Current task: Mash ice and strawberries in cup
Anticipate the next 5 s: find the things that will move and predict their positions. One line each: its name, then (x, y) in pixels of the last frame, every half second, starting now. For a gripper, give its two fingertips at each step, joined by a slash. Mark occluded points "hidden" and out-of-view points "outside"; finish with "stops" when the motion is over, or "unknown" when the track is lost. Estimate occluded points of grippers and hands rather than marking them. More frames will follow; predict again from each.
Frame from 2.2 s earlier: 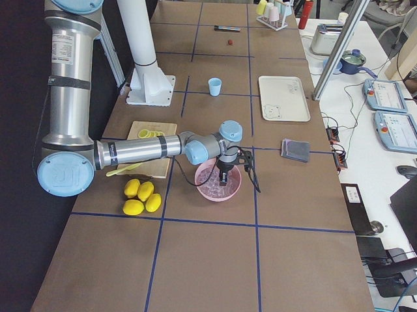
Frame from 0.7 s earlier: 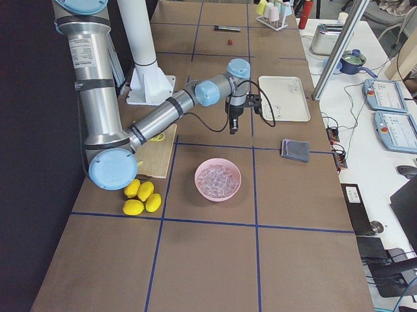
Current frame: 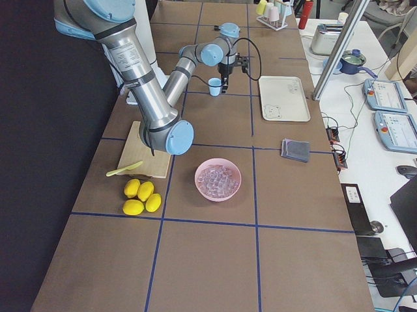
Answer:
clear ice cube: (223, 92) (219, 86) (215, 81) hidden hidden hidden hidden hidden hidden hidden hidden
robot's left gripper: outside outside outside outside outside outside outside (234, 10)/(234, 16) (230, 26)/(230, 32) (230, 33)/(230, 39) (232, 37)/(232, 43)
robot's right gripper: (223, 91)/(224, 95) (216, 79)/(216, 82) (214, 78)/(214, 81) (214, 77)/(214, 80) (214, 76)/(214, 81) (216, 70)/(216, 80) (230, 69)/(230, 80) (251, 88)/(254, 101) (269, 129)/(278, 145) (267, 163)/(277, 184) (250, 187)/(257, 209)

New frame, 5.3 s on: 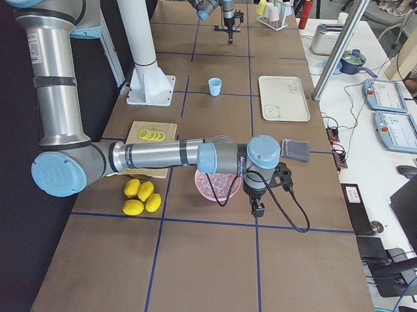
red strawberry: (230, 42) (230, 42) (230, 42) (230, 42) (230, 42) (230, 42) (230, 40) (232, 37) (233, 39) (229, 51) (223, 66)
robot's left gripper: (232, 38)/(232, 44) (231, 38)/(231, 44) (231, 38)/(231, 44) (231, 39)/(231, 44) (231, 40)/(231, 45) (231, 41)/(231, 44) (231, 40)/(231, 42) (231, 37)/(232, 39) (235, 37)/(236, 39) (230, 51)/(232, 53) (222, 67)/(223, 69)
robot's right gripper: (247, 189)/(254, 212) (248, 189)/(254, 212) (248, 189)/(254, 212) (248, 188)/(254, 211) (249, 188)/(254, 211) (249, 188)/(254, 211) (249, 186)/(255, 209) (246, 189)/(251, 212) (240, 197)/(246, 220) (232, 204)/(238, 227) (232, 203)/(237, 226)

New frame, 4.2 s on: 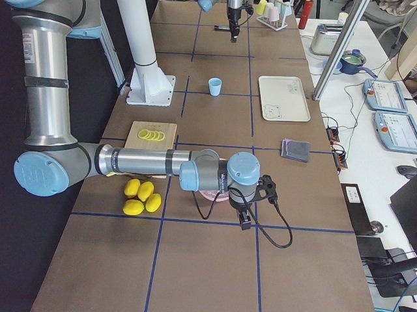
red strawberry: (233, 40) (227, 58) (221, 69) (217, 76) (214, 80) hidden hidden hidden hidden hidden hidden
robot's left gripper: (233, 41)/(234, 43) (227, 57)/(229, 59) (219, 71)/(220, 73) (215, 78)/(216, 81) (214, 79)/(215, 82) (214, 73)/(217, 79) (220, 56)/(223, 62) (232, 36)/(232, 43) (238, 18)/(237, 25) (237, 20)/(235, 26) (237, 24)/(235, 30)

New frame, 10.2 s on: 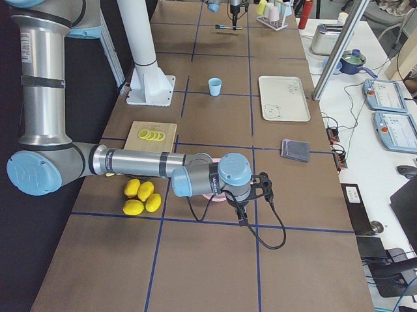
metal muddler with black tip: (229, 27) (236, 14) (244, 1) (244, 7) (238, 21) (232, 35) (226, 46) (220, 53) (218, 57) (222, 58) (221, 63)
robot's left gripper: (239, 26)/(238, 28) (248, 10)/(248, 12) outside/(254, 0) (257, 1)/(255, 2) (251, 10)/(249, 11) (242, 30)/(239, 31) (228, 42)/(225, 43) (221, 49)/(217, 50) (226, 48)/(223, 49) (227, 52)/(224, 54) (227, 57)/(224, 59)

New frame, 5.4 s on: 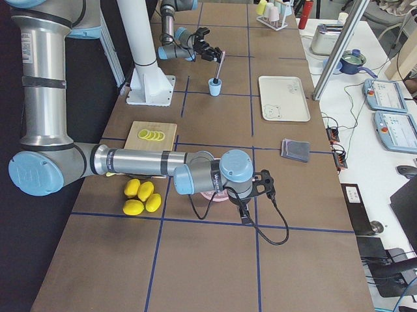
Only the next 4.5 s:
metal muddler with black tip: (220, 68) (219, 69) (218, 71) (217, 72) (217, 70) (221, 61) (227, 50) (234, 44) (243, 39) (251, 35)
robot's left gripper: (225, 60)/(222, 62) (222, 63)/(219, 65) (222, 64)/(219, 66) (222, 65)/(219, 66) (222, 62)/(219, 64) (227, 53)/(224, 54) (235, 38)/(232, 39) (250, 34)/(247, 35) (265, 29)/(263, 29) (262, 32)/(261, 32)

